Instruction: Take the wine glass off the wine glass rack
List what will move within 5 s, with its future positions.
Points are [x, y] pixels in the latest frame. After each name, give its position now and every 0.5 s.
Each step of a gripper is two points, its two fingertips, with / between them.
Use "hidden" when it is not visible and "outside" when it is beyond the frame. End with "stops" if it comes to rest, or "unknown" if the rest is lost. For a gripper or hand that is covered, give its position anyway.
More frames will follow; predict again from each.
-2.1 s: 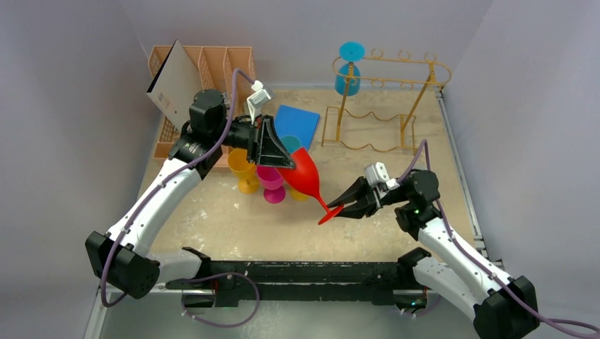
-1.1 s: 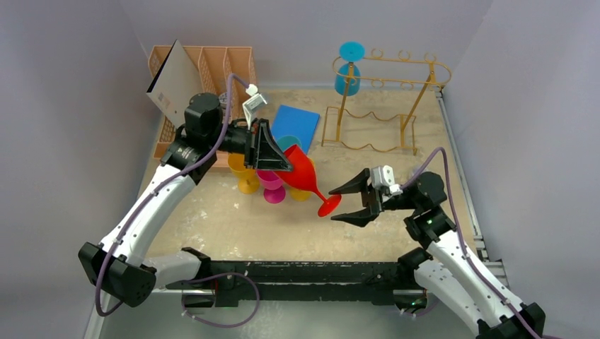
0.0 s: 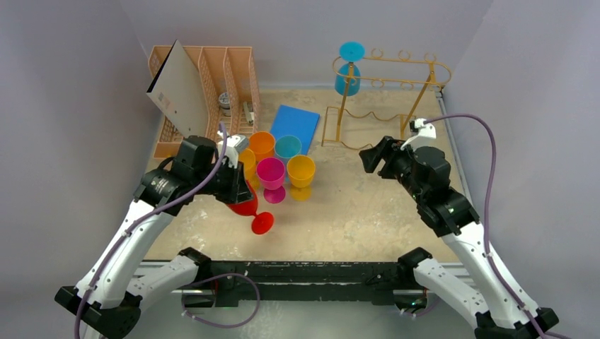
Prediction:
red wine glass: [248, 205] [234, 205] [235, 197] [239, 190] [242, 190] [247, 196] stops
robot's left gripper: [252, 195]/[253, 196] [240, 194]/[241, 194] [249, 184]/[251, 184] [253, 185]/[254, 186] [256, 187]/[257, 187] [256, 191]/[258, 191] [252, 192]/[262, 194] [248, 176]/[266, 180] [246, 167]/[270, 173] [238, 162]/[262, 166] [233, 165]/[258, 169]
robot's right gripper: [361, 152]/[381, 154] [361, 156]/[382, 159] [360, 159]/[382, 162] [360, 159]/[381, 163] [362, 158]/[383, 163] [361, 158]/[382, 163] [361, 159]/[382, 163] [352, 159]/[373, 159] [342, 115]/[366, 114] [355, 64]/[377, 70] [352, 58]/[367, 64]

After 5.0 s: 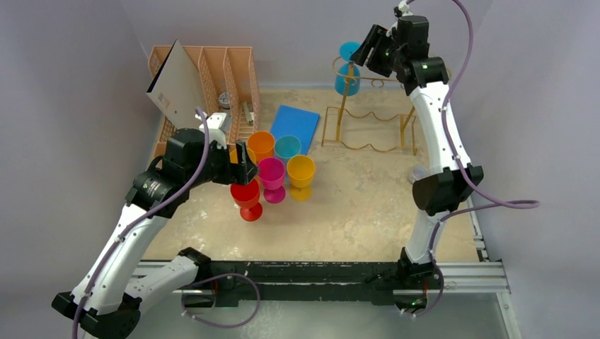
blue wine glass: [349, 70] [349, 69] [354, 64] [358, 60] [359, 59] [359, 53] [356, 44] [349, 32] [343, 39] [340, 101] [341, 145]
robot's left gripper: [234, 165]/[258, 169] [233, 166]/[257, 170] [232, 168]/[256, 171] [232, 168]/[256, 171] [234, 168]/[258, 171] [234, 168]/[258, 171] [234, 166]/[258, 169] [238, 165]/[262, 169] [245, 160]/[267, 165] [262, 153]/[278, 160] [301, 174]/[310, 185]
robot's right gripper: [352, 58]/[367, 64] [353, 53]/[361, 58] [358, 53]/[359, 54] [359, 51]/[359, 51] [360, 50]/[360, 50] [360, 42]/[360, 42] [359, 34]/[359, 34] [354, 33]/[354, 33] [351, 50]/[351, 49] [359, 128]/[359, 128] [357, 173]/[357, 173]

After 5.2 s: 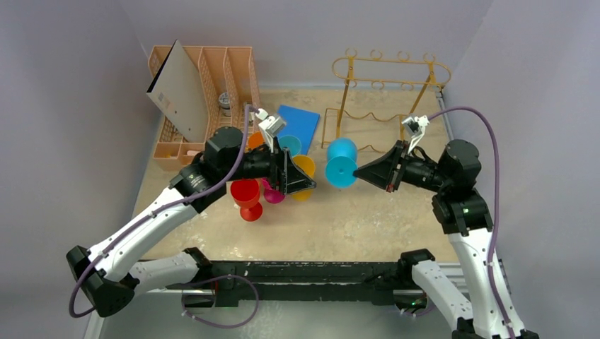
blue wine glass: [341, 162] [338, 162] [335, 160] [326, 156] [314, 161] [311, 169] [317, 176] [320, 178] [322, 183] [324, 194] [319, 200]
robot's left gripper: [305, 172]/[316, 182] [328, 170]/[334, 176] [333, 178]/[333, 179] [323, 180]/[324, 181] [303, 195]/[304, 197] [298, 208]/[298, 209] [297, 212]/[297, 213] [296, 211]/[296, 212] [295, 200]/[295, 216] [289, 192]/[291, 223] [253, 159]/[277, 179]
robot's right gripper: [354, 170]/[354, 170] [351, 169]/[351, 168] [349, 168]/[350, 167] [346, 158]/[351, 153] [339, 130]/[344, 130] [324, 134]/[325, 134] [323, 146]/[323, 147] [325, 155]/[325, 156] [325, 159]/[325, 159] [327, 173]/[327, 173] [320, 195]/[320, 195]

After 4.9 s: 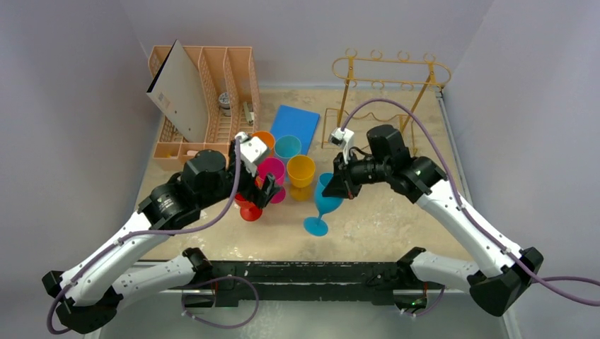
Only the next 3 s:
blue wine glass: [324, 201] [303, 197] [293, 203] stops
robot's left gripper: [260, 164]/[281, 186] [224, 153]/[253, 157] [214, 158]/[244, 159] [211, 159]/[242, 161] [212, 156]/[244, 158] [210, 153]/[242, 155] [202, 153]/[234, 150]
robot's right gripper: [322, 193]/[322, 193] [298, 199]/[298, 199] [285, 211]/[285, 210] [281, 210]/[286, 191] [313, 161]/[334, 144] [356, 149]/[384, 147] [359, 151]/[389, 153]

